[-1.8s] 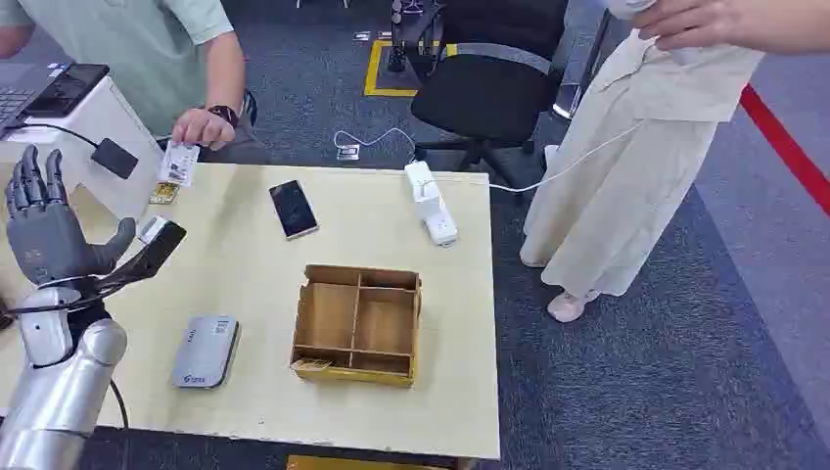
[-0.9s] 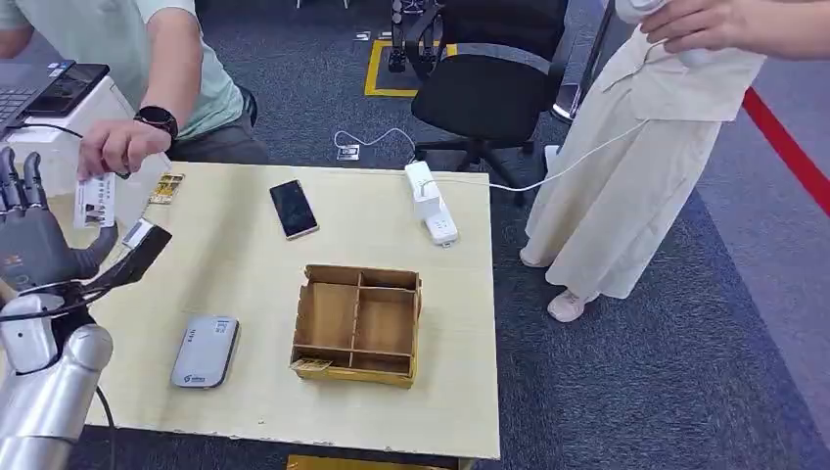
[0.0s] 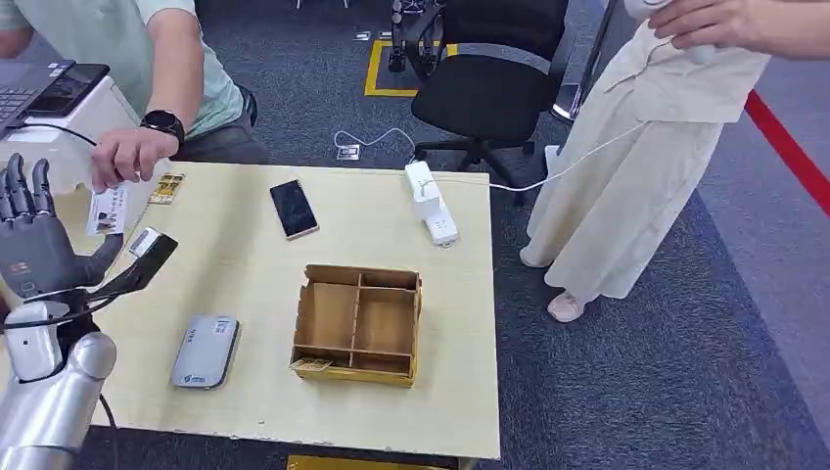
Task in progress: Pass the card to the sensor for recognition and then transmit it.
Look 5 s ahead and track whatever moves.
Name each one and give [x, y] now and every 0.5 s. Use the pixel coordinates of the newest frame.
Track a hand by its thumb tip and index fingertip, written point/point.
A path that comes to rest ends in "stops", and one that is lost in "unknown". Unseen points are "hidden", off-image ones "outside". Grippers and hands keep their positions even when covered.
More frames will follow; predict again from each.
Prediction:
white ID card: [109, 206] [105, 200] [95, 203] [72, 218] [66, 228] [76, 231] [87, 235] [89, 235] [86, 233] [88, 239] [95, 254]
white VR controller: [667, 18] [673, 15] [714, 10] [778, 4] [801, 8] [797, 16] [793, 25] [789, 34] [781, 44] [760, 61] [770, 73]
robot hand: [117, 235]/[43, 161] [96, 218]/[73, 192] [88, 212]/[84, 204] [68, 223]/[62, 215] [60, 233]/[54, 223] [70, 236]/[64, 224] [79, 239]/[74, 225] [83, 237]/[77, 223] [83, 234]/[76, 219] [84, 237]/[82, 227] [87, 250]/[86, 240]
human hand on the left: [108, 177]/[97, 190] [109, 178]/[98, 191] [151, 180]/[144, 193] [184, 184]/[181, 196] [189, 186]/[186, 198] stops
human hand on the right: [660, 1]/[650, 23] [667, 1]/[656, 21] [702, 1]/[690, 19] [766, 3]/[752, 21] [794, 8]/[779, 27] [794, 14]/[777, 35] [794, 21]/[776, 42] [793, 27]/[774, 50] [786, 30]/[765, 60] [765, 31]/[739, 81] [776, 42]/[746, 93]
middle human hand: outside outside outside [589, 73]/[581, 86] [590, 77]/[582, 89] [593, 83]/[584, 95] [596, 90]/[587, 101] outside outside outside outside

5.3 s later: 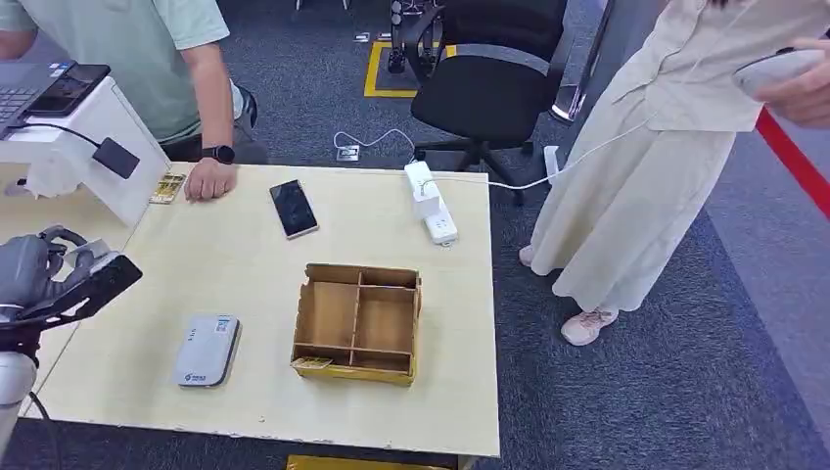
white ID card: [93, 258] [102, 292] [107, 304] [104, 315] [106, 344] [122, 360] [157, 347] [185, 327] [196, 334] [191, 330] [183, 291]
white VR controller: [781, 75] [799, 84] [785, 90] [734, 125] [696, 135] [669, 105] [641, 76] [610, 93] [602, 107] [604, 80] [617, 26]
robot hand: [86, 254]/[86, 244] [94, 288]/[93, 278] [94, 303]/[86, 290] [92, 313]/[80, 302] [96, 340]/[86, 329] [114, 357]/[103, 345] [149, 344]/[139, 331] [177, 323]/[166, 311] [189, 329]/[178, 318] [184, 323]/[173, 313] [174, 284]/[163, 273]
human hand on the right: [791, 43]/[756, 95] [800, 61]/[764, 102] [781, 69]/[750, 108] [723, 107]/[702, 141] [686, 120]/[672, 153] [661, 90]/[644, 122] [634, 59]/[615, 92] [601, 77]/[589, 111] [591, 91]/[583, 125] [591, 65]/[580, 94] [601, 18]/[587, 34]

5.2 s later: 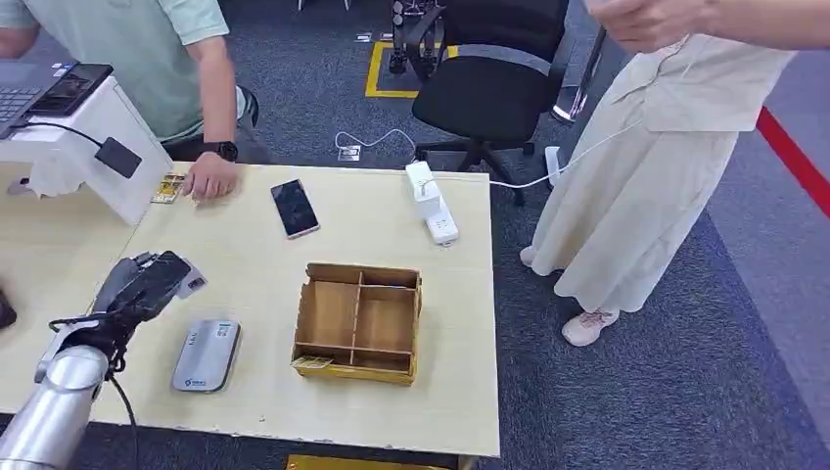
white ID card: [180, 275] [169, 210] [175, 197] [192, 175] [194, 177] [195, 179] [196, 178] [204, 179] [199, 183] [195, 188] [193, 192]
white VR controller: [622, 4] [620, 5] [610, 4] [606, 4] hidden hidden hidden [794, 18] [812, 18] [822, 18] hidden
robot hand: [170, 269]/[158, 257] [156, 208]/[156, 196] [167, 195]/[163, 184] [187, 173]/[183, 164] [190, 186]/[163, 144] [193, 200]/[143, 123] [169, 201]/[95, 119] [137, 201]/[44, 123] [123, 214]/[29, 141] [116, 230]/[25, 160] [118, 256]/[37, 184]
human hand on the left: [183, 192]/[197, 199] [169, 165]/[202, 179] [176, 178]/[202, 193] [192, 169]/[211, 184] [192, 169]/[206, 180] [192, 169]/[201, 176] [196, 169]/[205, 173] [202, 173]/[213, 173] [196, 179]/[206, 184] [194, 184]/[200, 194] [197, 186]/[195, 200]
human hand on the right: [604, 0]/[590, 10] [600, 0]/[587, 4] [600, 0]/[587, 1] [595, 0]/[581, 4] [633, 0]/[619, 3] [671, 0]/[656, 3] [728, 1]/[712, 13] [785, 4]/[768, 29] outside outside outside

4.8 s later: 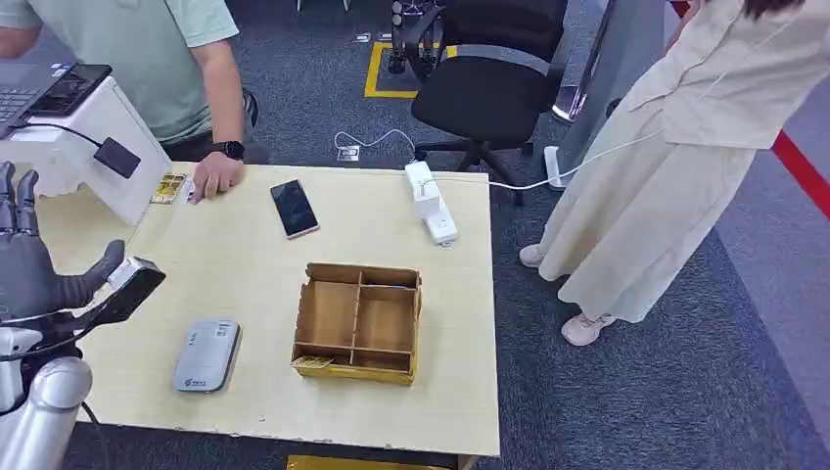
white VR controller: hidden hidden hidden hidden [824, 124] [817, 125] [812, 125] [807, 124] [796, 122] [765, 118] [761, 113]
robot hand: [118, 243]/[32, 171] [118, 277]/[44, 204] [132, 300]/[67, 227] [147, 323]/[89, 249] [160, 343]/[114, 270] [171, 352]/[139, 280] [188, 361]/[160, 288] [209, 374]/[186, 301] [224, 387]/[206, 314] [246, 401]/[237, 327] [260, 395]/[256, 322]
human hand on the right: outside outside outside outside outside [827, 114]/[815, 129] [824, 110]/[805, 127] [815, 107]/[794, 126] [798, 103]/[774, 123] [759, 97]/[735, 116] [754, 91]/[731, 110]
middle human hand: outside [628, 97]/[621, 110] [628, 98]/[621, 111] [628, 98]/[620, 112] [627, 99]/[620, 113] [625, 100]/[618, 114] [620, 100]/[612, 112] [611, 99]/[604, 111] [604, 97]/[597, 109] stops

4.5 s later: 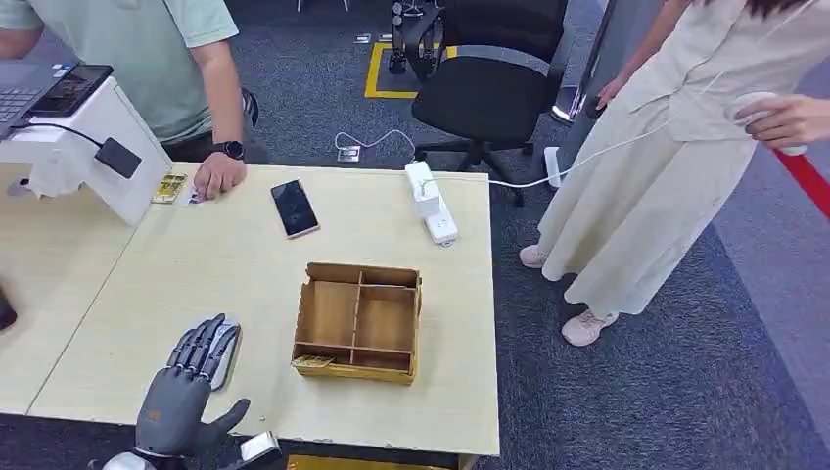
white VR controller: [765, 118] [761, 113] [757, 108] [753, 103] [761, 101] [758, 97] [738, 89] [717, 84] [714, 80] [711, 76] [709, 68]
robot hand: [246, 401]/[237, 327] [260, 395]/[256, 322] [274, 388]/[274, 317] [288, 382]/[293, 312] [277, 399]/[280, 327] [274, 411]/[278, 338] [286, 412]/[295, 339] [303, 398]/[315, 330] [313, 390]/[325, 334] [314, 372]/[319, 358] [311, 369]/[316, 361]
human hand on the right: [759, 97]/[735, 116] [754, 91]/[731, 110] [749, 85]/[727, 103] [744, 79]/[722, 97] [752, 78]/[729, 96] [748, 73]/[725, 90] [728, 66]/[705, 81] [708, 63]/[685, 77] [707, 59]/[685, 75] [705, 54]/[683, 71] [705, 45]/[682, 62]

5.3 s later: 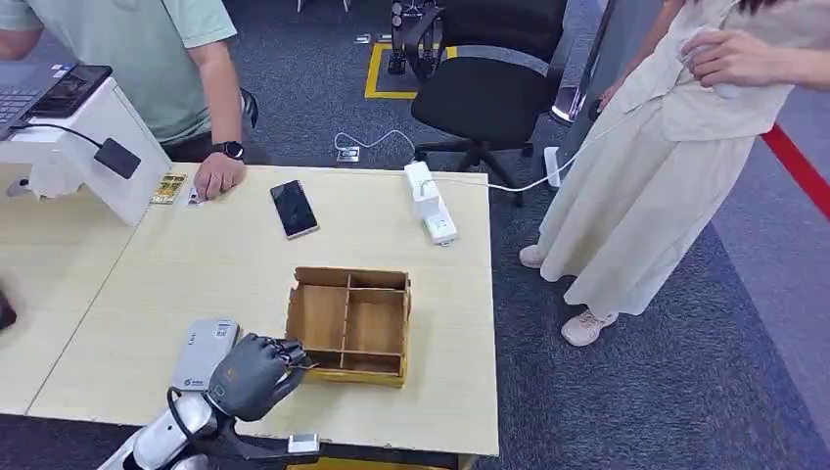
gold card: [298, 366] [294, 356] [261, 329] [221, 298] [210, 265] [254, 239] [292, 229] [301, 230] [294, 236] [288, 243] [280, 231]
wooden organizer box: [346, 326] [344, 325] [330, 321] [320, 318] stops
white VR controller: [708, 58] [712, 38] [720, 17] [736, 4] hidden hidden hidden hidden hidden [607, 4] [589, 8]
robot hand: [302, 370]/[307, 362] [297, 360]/[302, 351] [259, 332]/[265, 323] [218, 300]/[225, 289] [208, 269]/[215, 258] [257, 244]/[263, 234] [295, 232]/[301, 222] [308, 234]/[314, 223] [300, 240]/[306, 230] [291, 247]/[298, 237] [280, 235]/[284, 225]
human hand on the left: [197, 187]/[201, 200] [197, 187]/[201, 200] [197, 187]/[202, 199] [198, 183]/[205, 195] [199, 162]/[207, 185] [195, 154]/[213, 184] [213, 154]/[235, 181] [219, 152]/[242, 179] [223, 153]/[246, 179] [228, 154]/[250, 179] [231, 156]/[253, 179]
human hand on the right: [704, 35]/[682, 51] [701, 14]/[681, 33] [700, 2]/[685, 17] outside outside outside outside outside outside [599, 0]/[587, 3] [581, 0]/[569, 6]

